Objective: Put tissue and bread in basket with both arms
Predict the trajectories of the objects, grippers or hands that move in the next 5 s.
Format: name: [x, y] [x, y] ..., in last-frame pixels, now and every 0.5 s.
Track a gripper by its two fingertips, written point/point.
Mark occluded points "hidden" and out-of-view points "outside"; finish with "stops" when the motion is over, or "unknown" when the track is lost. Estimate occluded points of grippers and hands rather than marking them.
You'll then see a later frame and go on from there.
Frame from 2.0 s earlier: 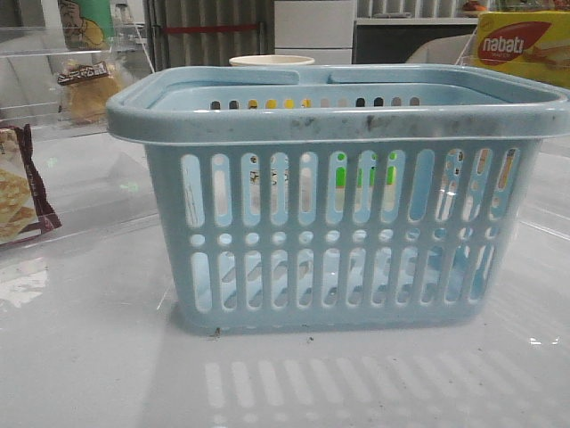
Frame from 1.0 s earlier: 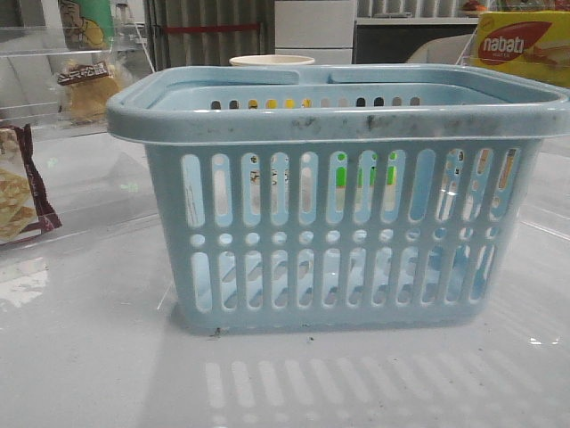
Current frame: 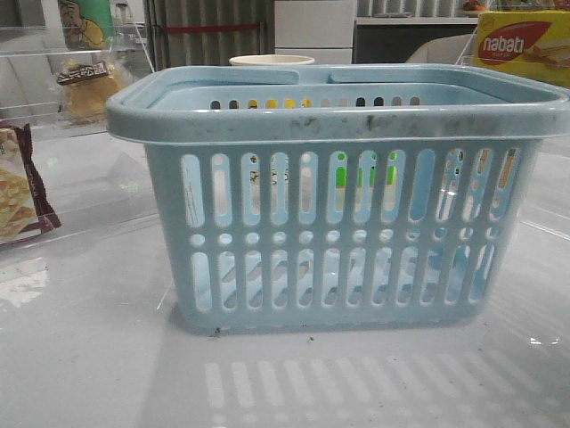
black tissue pack: hidden hidden hidden hidden hidden hidden hidden [345, 53] [420, 271] [418, 276] [418, 276]
right gripper: outside outside outside outside outside outside outside [330, 55]/[376, 61] [312, 35]/[386, 29] outside outside

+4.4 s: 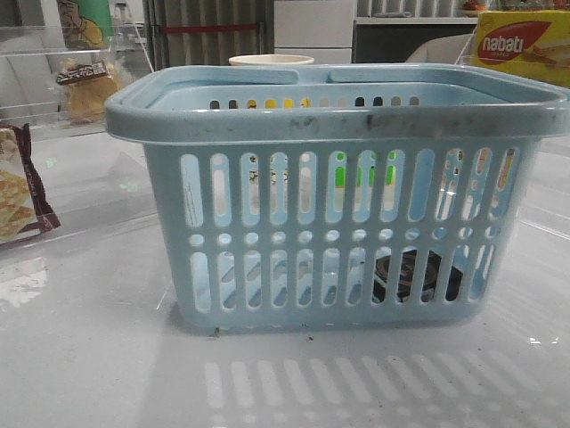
bread in clear wrapper: [91, 89] [91, 89] [91, 89] [91, 89] hidden hidden hidden [287, 45] [276, 236] [291, 251] [301, 254]
left gripper: outside outside outside [40, 63]/[110, 73] outside outside outside [283, 18]/[292, 25] [272, 37]/[318, 54] outside outside

